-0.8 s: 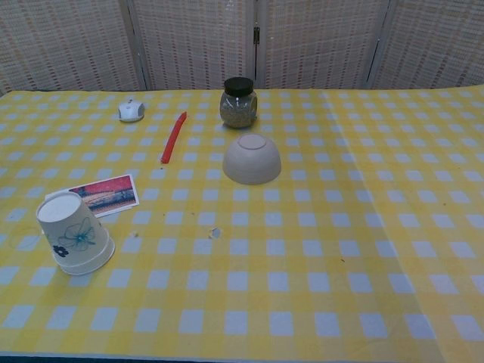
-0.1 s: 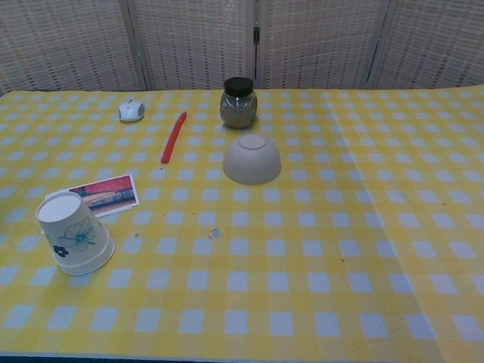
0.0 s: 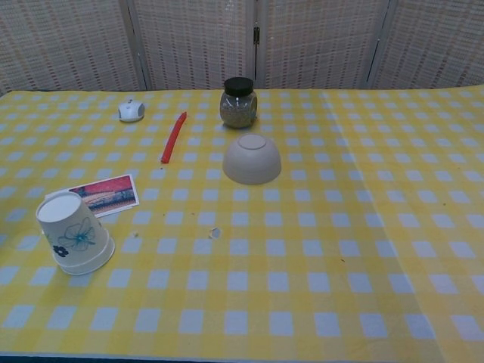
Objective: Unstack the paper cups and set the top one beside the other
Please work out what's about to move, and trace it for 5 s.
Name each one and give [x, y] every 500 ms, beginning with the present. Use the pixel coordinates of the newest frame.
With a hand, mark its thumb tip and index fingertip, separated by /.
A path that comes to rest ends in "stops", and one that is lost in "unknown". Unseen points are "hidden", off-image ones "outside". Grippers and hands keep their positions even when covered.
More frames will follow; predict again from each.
white paper cup with blue flowers: [73, 228] [73, 228] [73, 228] [73, 228] [73, 228] [74, 227] [73, 214] [55, 174] [29, 173] [19, 211] [27, 227]
black five-fingered robot hand: outside [0, 213]/[64, 150] [38, 238]/[104, 175] [47, 237]/[105, 188] [49, 231]/[98, 194] [50, 225]/[92, 198] [46, 209]/[85, 183] [23, 169]/[63, 140] [2, 169]/[35, 138] [0, 209]/[30, 179] [3, 227]/[39, 196]

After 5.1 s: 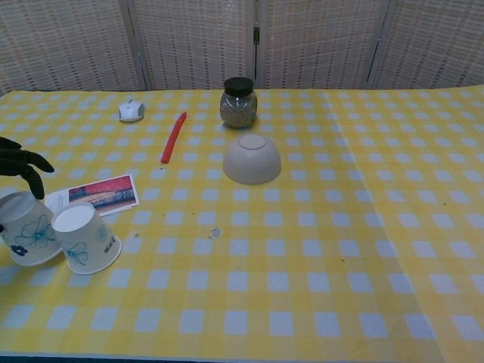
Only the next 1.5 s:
white paper cup with blue flowers: [29, 228] [35, 235] stops
black five-fingered robot hand: [3, 228]/[41, 198] [11, 234]/[49, 205] [13, 237]/[52, 206] [5, 237]/[64, 178]

